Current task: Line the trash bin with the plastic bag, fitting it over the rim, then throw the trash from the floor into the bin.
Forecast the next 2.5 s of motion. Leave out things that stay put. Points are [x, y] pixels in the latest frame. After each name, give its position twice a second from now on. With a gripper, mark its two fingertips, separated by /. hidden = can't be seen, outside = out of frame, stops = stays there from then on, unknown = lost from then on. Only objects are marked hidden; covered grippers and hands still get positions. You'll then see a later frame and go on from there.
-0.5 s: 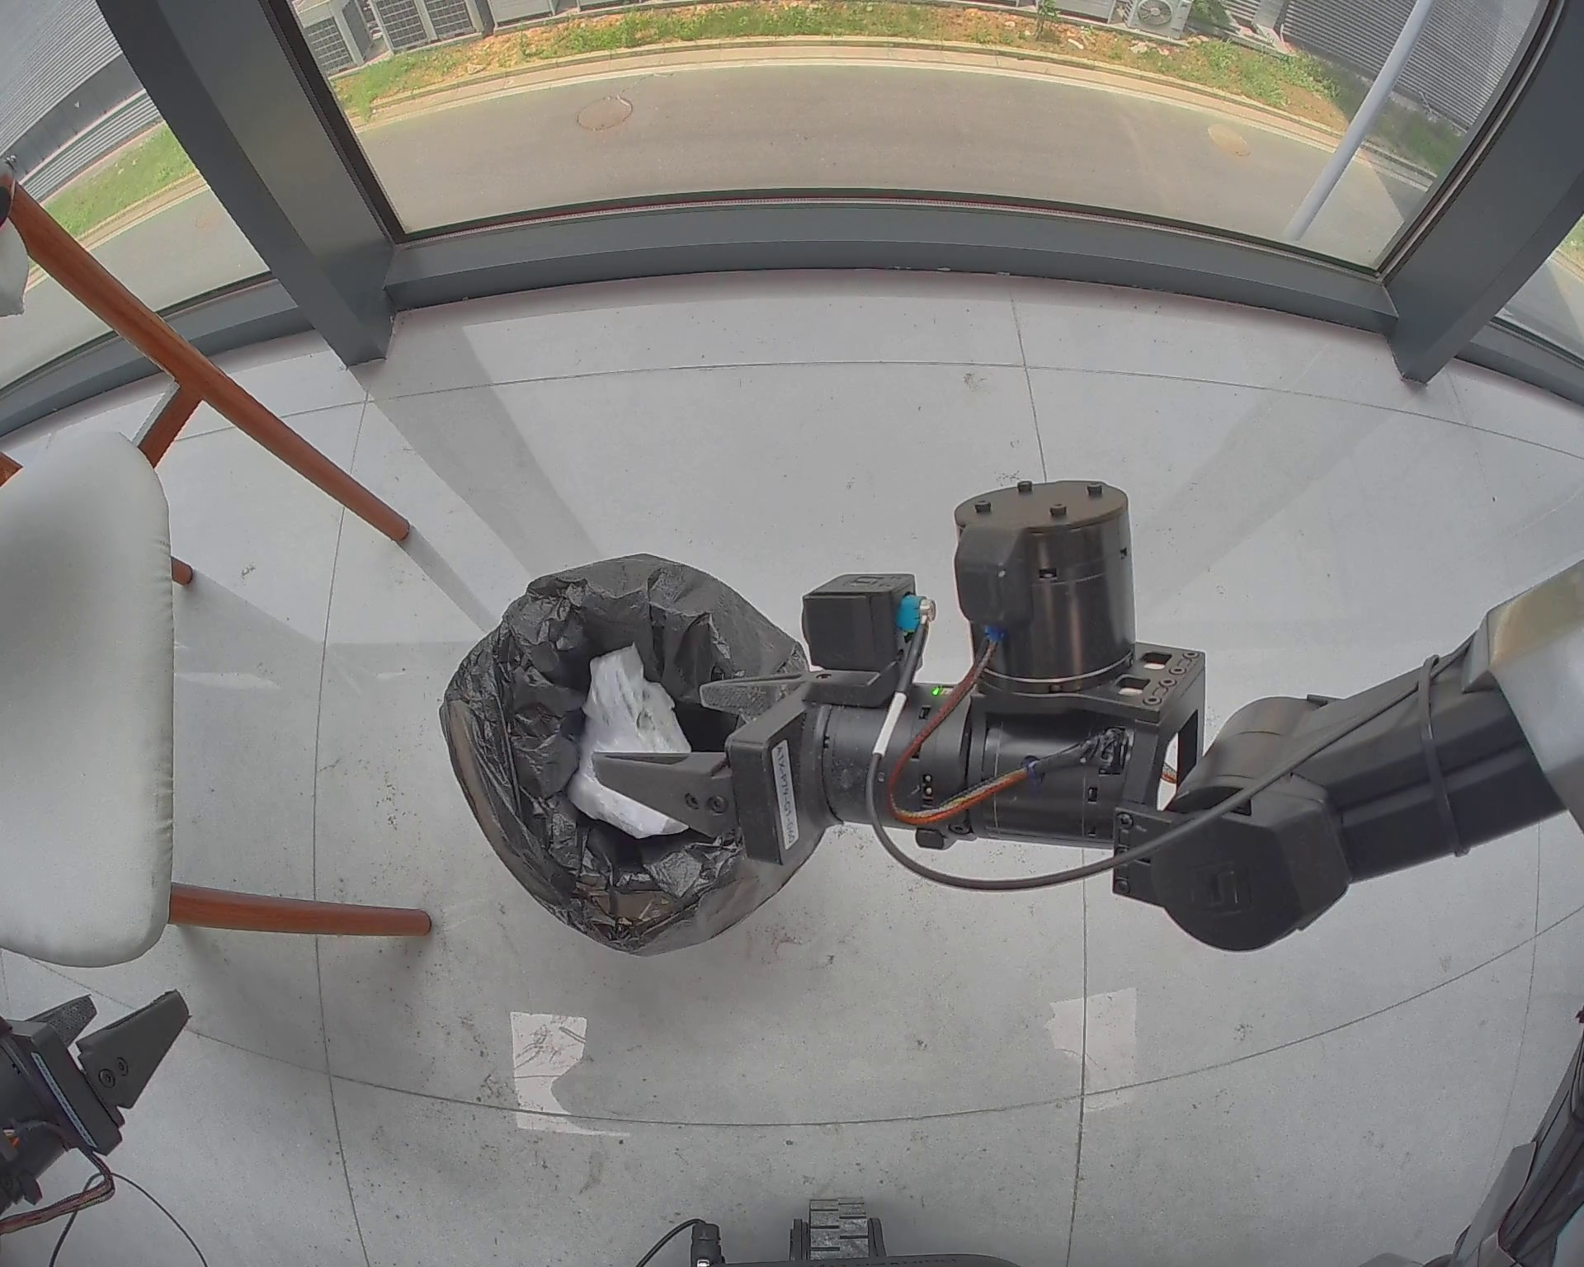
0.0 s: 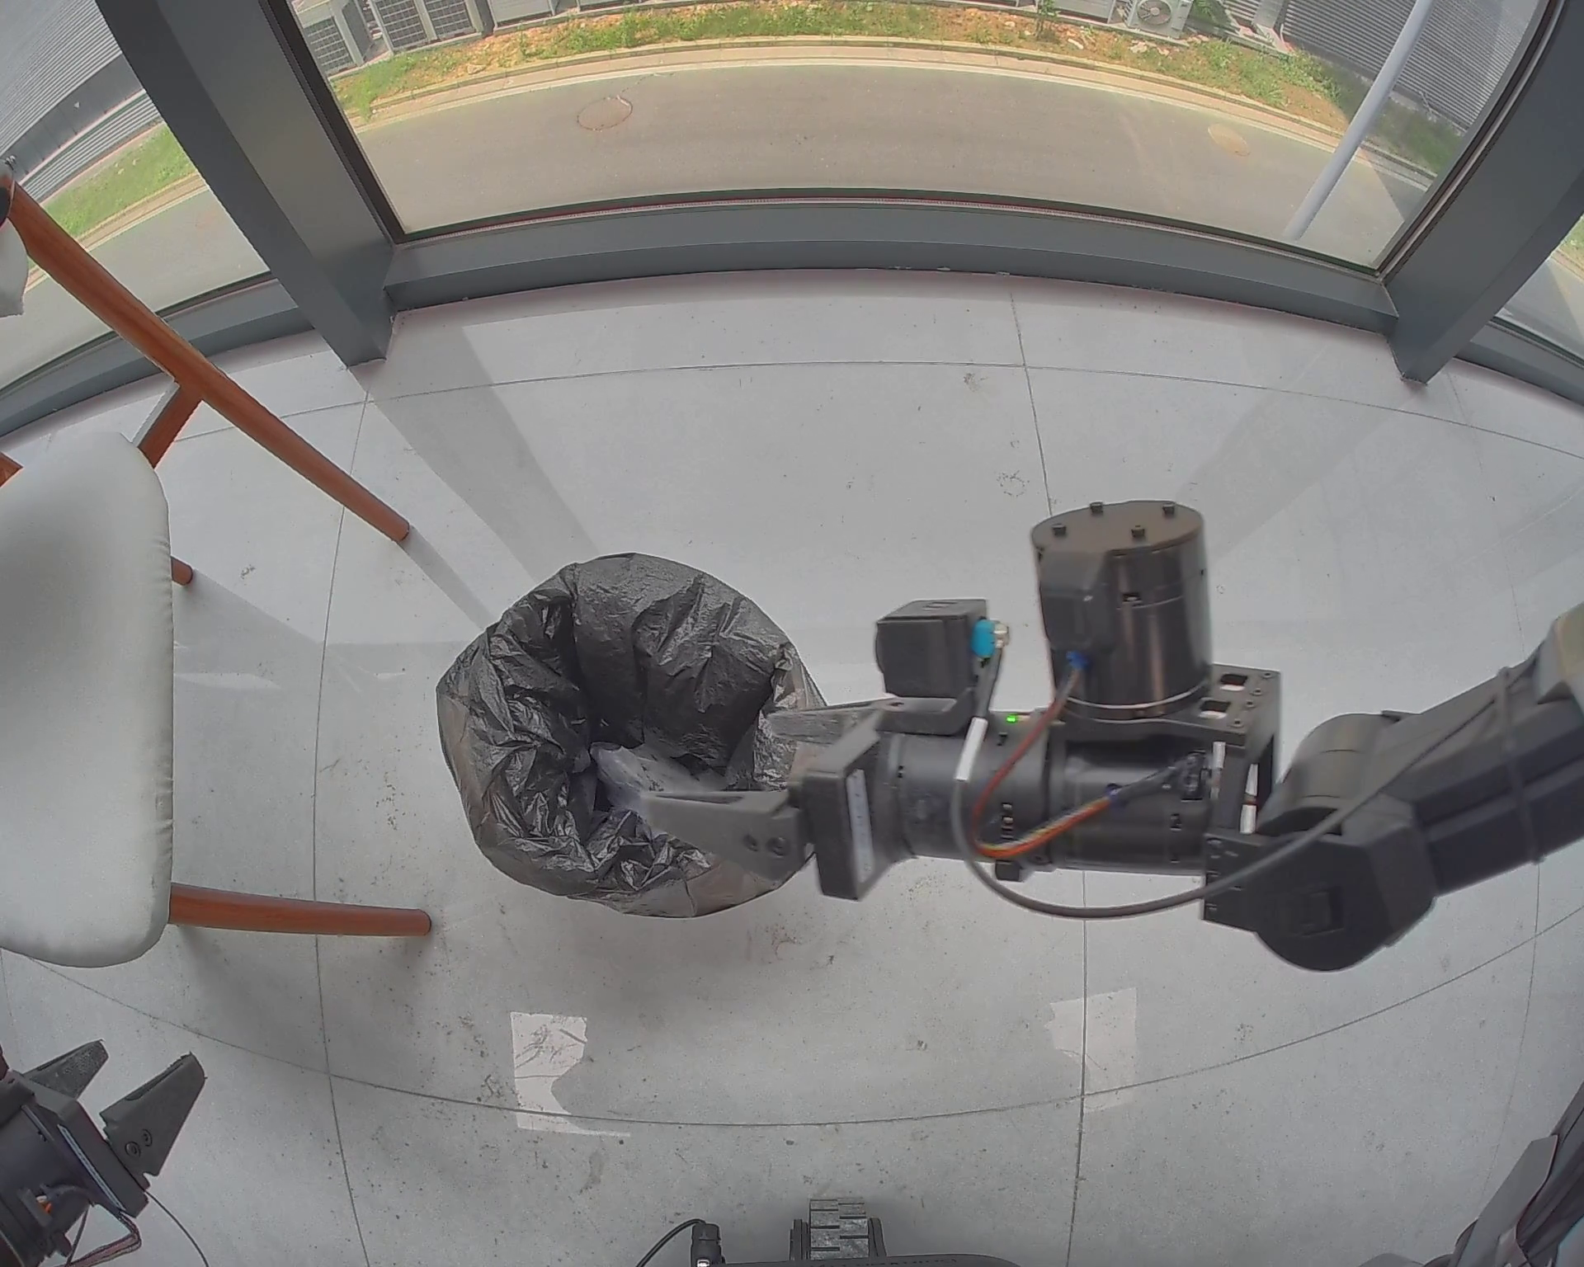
robot's left gripper: [107, 1052]/[198, 1068] [121, 1097]/[220, 1134] [119, 1110]/[221, 1157] [105, 1103]/[215, 1161] [71, 1073]/[182, 1130] [87, 1071]/[202, 1133]
robot's right gripper: [648, 809]/[773, 735] [1199, 778]/[1292, 734] [1422, 1004]/[1509, 961] [1444, 1090]/[1529, 1020] [1496, 1052]/[1578, 1001] [1496, 1053]/[1579, 1001]

